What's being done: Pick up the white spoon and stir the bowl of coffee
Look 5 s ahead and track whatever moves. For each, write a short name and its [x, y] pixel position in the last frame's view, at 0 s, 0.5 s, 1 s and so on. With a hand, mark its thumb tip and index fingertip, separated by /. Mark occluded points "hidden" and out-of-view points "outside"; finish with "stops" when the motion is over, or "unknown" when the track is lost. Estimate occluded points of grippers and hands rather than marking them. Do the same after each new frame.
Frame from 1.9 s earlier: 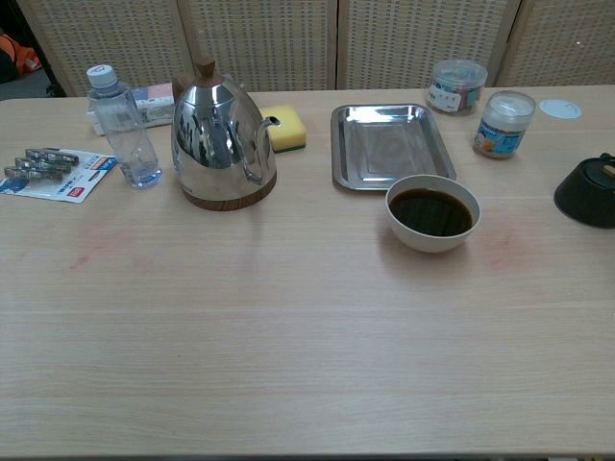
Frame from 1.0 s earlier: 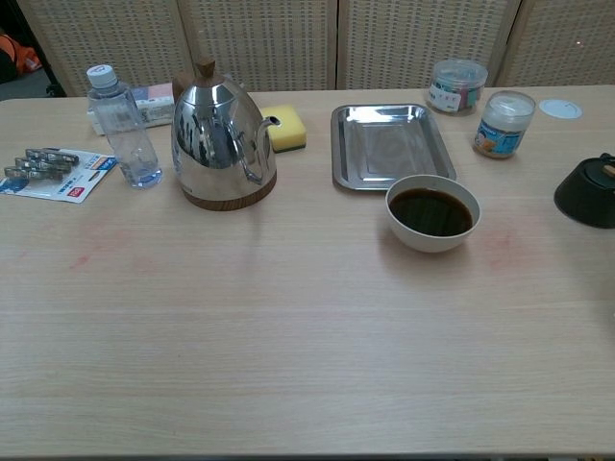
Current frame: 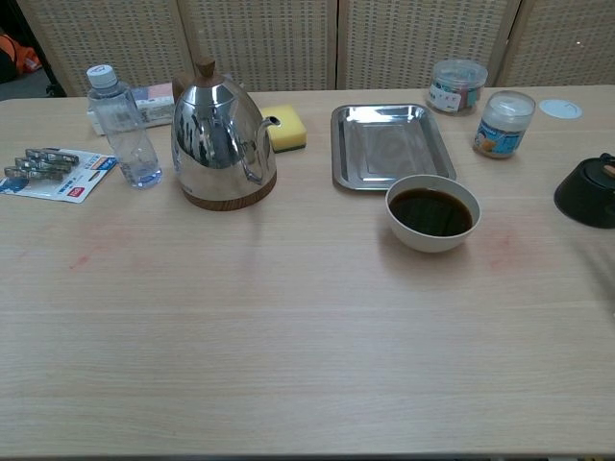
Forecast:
white plastic spoon: hidden hidden hidden hidden hidden hidden hidden [613, 276] [596, 179] [515, 158] [438, 159]
five-fingered robot hand: outside outside outside outside outside outside outside outside [576, 180]/[567, 165] [491, 141]/[484, 127] [411, 145]/[405, 133]

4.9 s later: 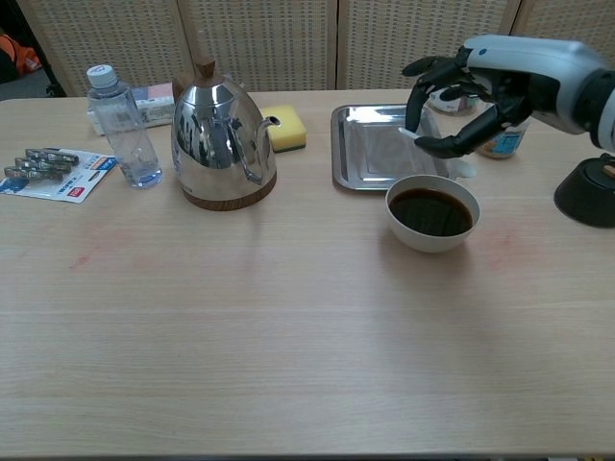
white plastic spoon: [442, 156] [420, 175] [413, 191] [411, 202] [414, 195] [424, 199] [413, 197] [422, 189] [429, 193] [434, 187] [445, 187]
five-fingered robot hand: [417, 142]/[410, 130] [388, 158]/[384, 147] [383, 179]/[380, 169] [381, 189]/[378, 179] [388, 181]/[386, 172] [402, 183]/[398, 174] [393, 181]/[390, 172] [404, 169]/[401, 161] [409, 174]/[406, 166] [418, 165]/[416, 157] [438, 161]/[435, 153]

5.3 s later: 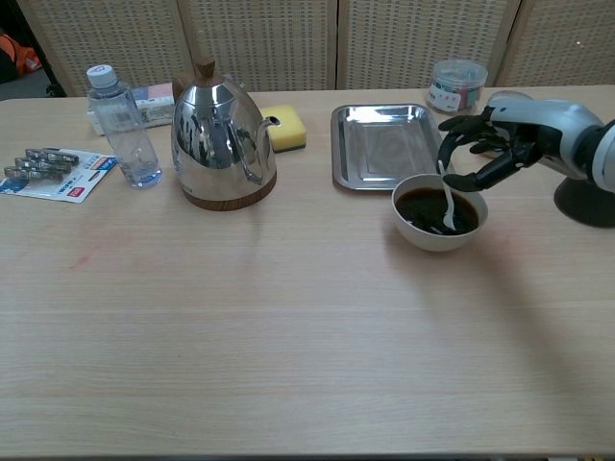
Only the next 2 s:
white plastic spoon: [448, 200] [421, 183] [455, 176] [452, 195] [447, 189]
five-fingered robot hand: [446, 179]/[441, 170] [411, 161]/[409, 153] [454, 145]/[451, 137] [453, 170]/[449, 162] [449, 177]/[448, 154]

